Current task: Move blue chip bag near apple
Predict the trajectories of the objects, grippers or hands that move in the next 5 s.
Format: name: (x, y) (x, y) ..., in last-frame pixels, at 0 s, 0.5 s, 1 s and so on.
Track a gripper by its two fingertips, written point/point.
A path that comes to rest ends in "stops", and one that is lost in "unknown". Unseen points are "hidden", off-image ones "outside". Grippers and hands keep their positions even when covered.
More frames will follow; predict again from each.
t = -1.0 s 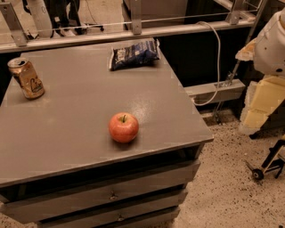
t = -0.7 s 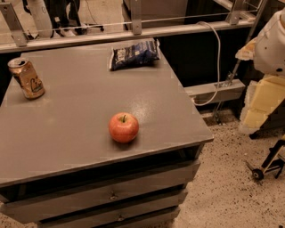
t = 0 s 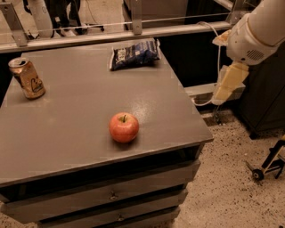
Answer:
blue chip bag: (134, 55) (134, 55) (134, 55) (134, 55) (134, 55) (134, 55) (134, 55) (136, 55) (140, 53) (135, 59) (131, 73)
robot gripper: (216, 102)/(213, 42) (196, 82)/(199, 29) (188, 78)/(194, 27) (181, 74)/(192, 27) (166, 67)/(184, 27) (150, 66)/(168, 32) (141, 63)/(156, 35) (143, 57)/(150, 44) (147, 50)/(149, 47) (142, 56)/(144, 52) (138, 68)/(141, 64)

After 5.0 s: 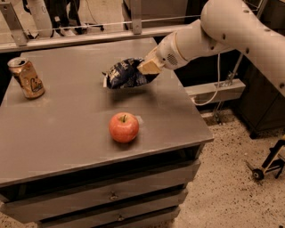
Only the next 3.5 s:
blue chip bag: (131, 73) (132, 82) (129, 90) stops
robot gripper: (138, 68)/(141, 64) (139, 77)/(141, 72) (137, 83)/(139, 78) (134, 92)/(145, 71) (132, 101)/(151, 63) (140, 97)/(160, 56) (155, 82)/(179, 35) (165, 70)/(192, 19)

